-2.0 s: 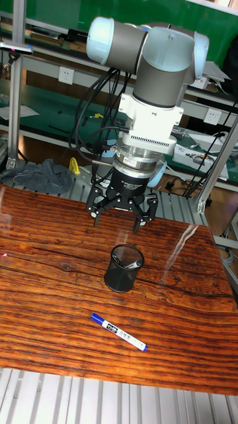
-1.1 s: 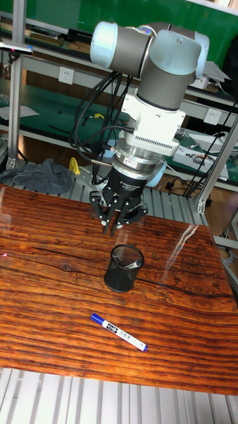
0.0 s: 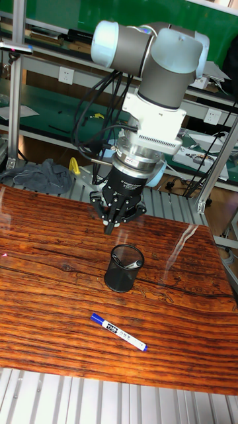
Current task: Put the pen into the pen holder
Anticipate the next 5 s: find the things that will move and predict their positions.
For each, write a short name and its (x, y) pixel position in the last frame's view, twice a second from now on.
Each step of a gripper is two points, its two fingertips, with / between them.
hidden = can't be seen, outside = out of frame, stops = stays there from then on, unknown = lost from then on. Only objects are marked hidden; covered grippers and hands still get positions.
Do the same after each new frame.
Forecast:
black two-finger gripper: (106, 233)/(109, 234) (107, 234)/(110, 235) (109, 238)/(112, 239) (111, 245)/(115, 246) (117, 254)/(120, 255) (125, 265)/(128, 265) (131, 280)/(134, 279) (133, 290)/(136, 288) (120, 284)/(123, 282) (115, 283)/(117, 281) (121, 298)/(124, 292)

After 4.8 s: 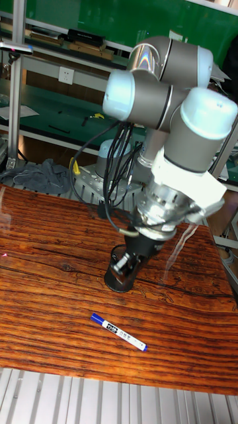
white marker with blue cap: (119, 332) (119, 332) (119, 332) (119, 332) (119, 332) (120, 331) (120, 330) (122, 330) (124, 329) (126, 322) (125, 324)
black two-finger gripper: (119, 291)/(122, 286) (124, 308)/(128, 301) (129, 324)/(134, 316) (131, 334)/(136, 325) (133, 340)/(137, 331) (131, 343)/(136, 334) (131, 345)/(136, 336) (133, 347)/(137, 339) (135, 347)/(139, 341) (136, 341)/(141, 335) (135, 343)/(140, 337)

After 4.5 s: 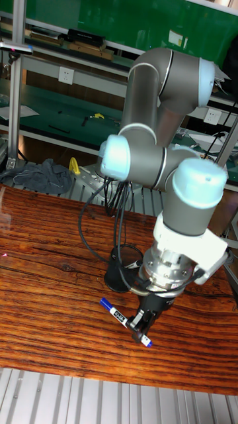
white marker with blue cap: (126, 322) (125, 324) (123, 326) (122, 328) (137, 314) (153, 300) (158, 292) (156, 288) (154, 284) (156, 277) (159, 268)
black two-finger gripper: (136, 341)/(141, 335) (135, 343)/(140, 337) (134, 345)/(139, 339) (133, 346)/(139, 341) (148, 332)/(155, 326) (163, 317)/(171, 311) (168, 310)/(176, 304) (165, 305)/(174, 300) (162, 301)/(171, 297) (163, 293)/(172, 289) (166, 283)/(175, 280)

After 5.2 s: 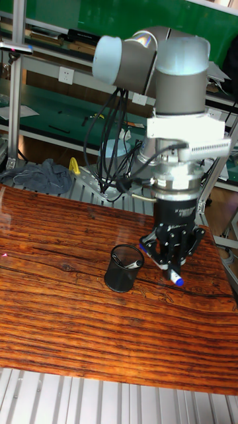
white marker with blue cap: (161, 265) (164, 261) (166, 258) (166, 258) (162, 261) (158, 263) (152, 266) (149, 267) (146, 269) (143, 271) (140, 271)
black two-finger gripper: (167, 279)/(177, 276) (170, 274)/(180, 271) (173, 269)/(183, 266) (172, 268)/(182, 265) (168, 271)/(178, 268) (164, 273)/(173, 271) (158, 275)/(167, 272) (154, 276)/(164, 273) (150, 277)/(159, 275) (145, 278)/(155, 276) (142, 279)/(152, 277)

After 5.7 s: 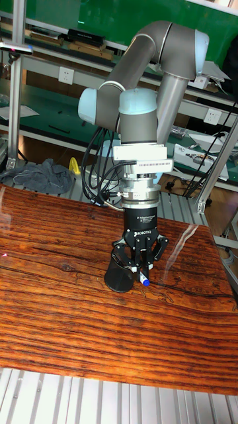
white marker with blue cap: (136, 271) (134, 270) (131, 269) (130, 268) (131, 268) (133, 268) (133, 267) (131, 264) (128, 260) (130, 251) (131, 243)
black two-finger gripper: (137, 281)/(147, 279) (135, 281)/(144, 279) (132, 281)/(142, 279) (131, 281)/(141, 279) (132, 281)/(143, 280) (134, 282)/(144, 281) (134, 283)/(144, 281) (131, 279)/(141, 278) (128, 276)/(137, 275) (130, 267)/(139, 266) (131, 258)/(140, 258)

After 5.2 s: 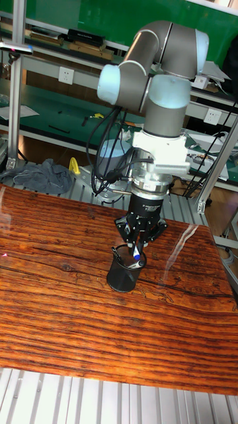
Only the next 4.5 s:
white marker with blue cap: (132, 239) (128, 235) (124, 230) (122, 228) (121, 229) (119, 227) (120, 224) (122, 220) (124, 217) (125, 216)
black mesh pen holder: (126, 268) (126, 268) (126, 268) (126, 268) (126, 268) (126, 268) (124, 268) (121, 268) (119, 268) (119, 268)
black two-finger gripper: (131, 255)/(141, 254) (128, 252)/(137, 251) (124, 248)/(132, 247) (122, 246)/(130, 246) (121, 247)/(129, 247) (119, 246)/(127, 245) (119, 242)/(128, 242) (121, 239)/(130, 238) (123, 236)/(131, 236) (123, 237)/(132, 236)

